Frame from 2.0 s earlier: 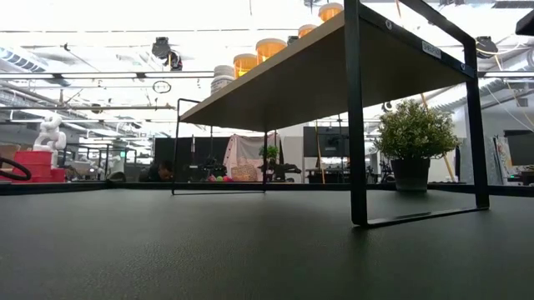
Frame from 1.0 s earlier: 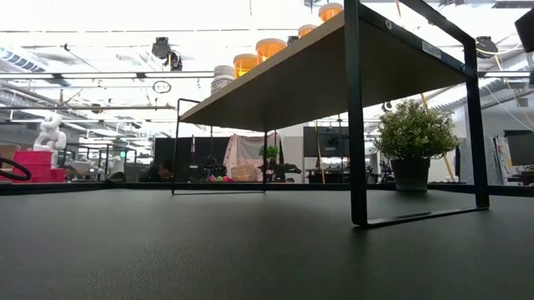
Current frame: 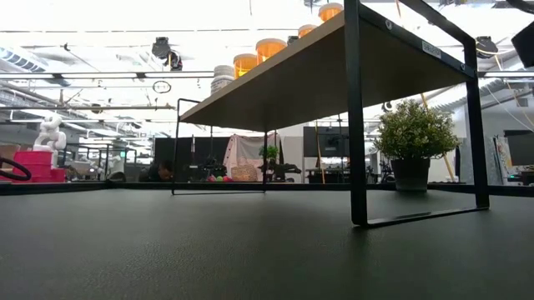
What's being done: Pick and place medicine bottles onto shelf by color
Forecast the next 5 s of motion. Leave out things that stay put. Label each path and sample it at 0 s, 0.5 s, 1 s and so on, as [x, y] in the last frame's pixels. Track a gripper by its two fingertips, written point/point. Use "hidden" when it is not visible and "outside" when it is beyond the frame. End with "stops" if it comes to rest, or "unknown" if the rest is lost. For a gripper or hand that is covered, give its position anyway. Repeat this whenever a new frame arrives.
orange medicine bottle: hidden hidden hidden [520, 30] [450, 1] [389, 6] [375, 10] hidden hidden hidden hidden
right gripper: outside outside outside [525, 25]/[512, 20] outside [380, 0]/[396, 6] [371, 7]/[385, 14] [369, 12]/[384, 18] [364, 11]/[385, 21] [359, 10]/[385, 22] [353, 5]/[377, 18]

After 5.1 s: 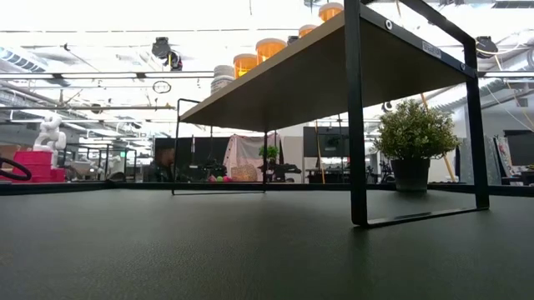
left gripper: outside outside [173, 31]/[171, 34] [176, 56]/[174, 60] [175, 78]/[174, 81] [168, 86]/[167, 89] [161, 83]/[160, 87] [157, 73]/[156, 78] [148, 78]/[146, 83] [139, 60]/[138, 64] [125, 57]/[124, 62]
right gripper: [352, 4]/[375, 17] [360, 14]/[375, 22] [384, 48]/[391, 53] [393, 88]/[397, 91] [400, 110]/[403, 114] [403, 106]/[404, 110] [402, 96]/[404, 99] [407, 89]/[409, 92] [423, 79]/[425, 83] stops

